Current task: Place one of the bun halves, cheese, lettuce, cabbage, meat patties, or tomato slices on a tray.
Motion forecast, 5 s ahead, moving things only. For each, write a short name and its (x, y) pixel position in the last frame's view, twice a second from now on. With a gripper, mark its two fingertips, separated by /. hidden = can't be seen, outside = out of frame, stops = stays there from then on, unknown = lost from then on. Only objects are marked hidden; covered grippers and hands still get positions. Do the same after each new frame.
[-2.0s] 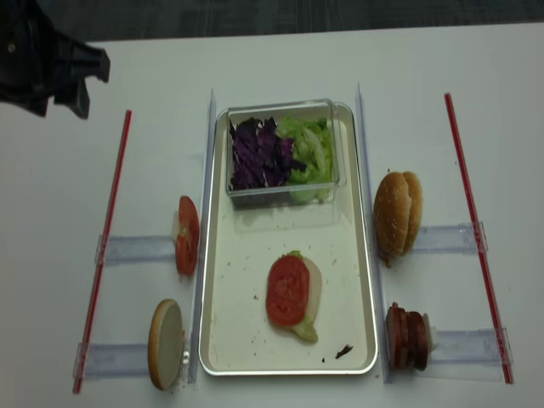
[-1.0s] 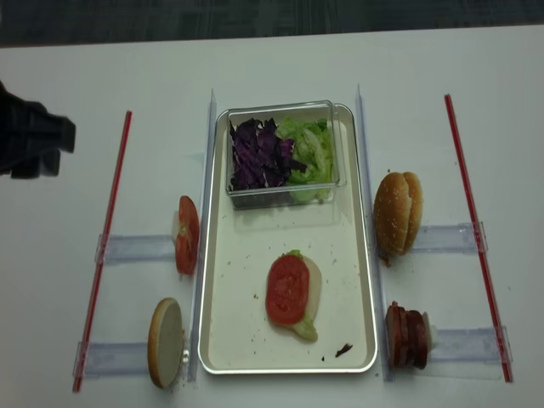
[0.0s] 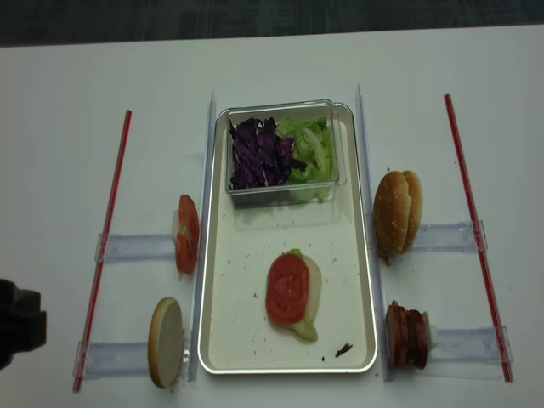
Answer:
left gripper: (8, 283)/(37, 294) (9, 323)/(38, 325) (10, 364)/(39, 356) (5, 385)/(31, 371) (0, 390)/(22, 376) (0, 391)/(20, 377) (0, 390)/(20, 376) (0, 386)/(17, 374) (0, 380)/(16, 368) (0, 375)/(17, 362) (0, 373)/(14, 361)

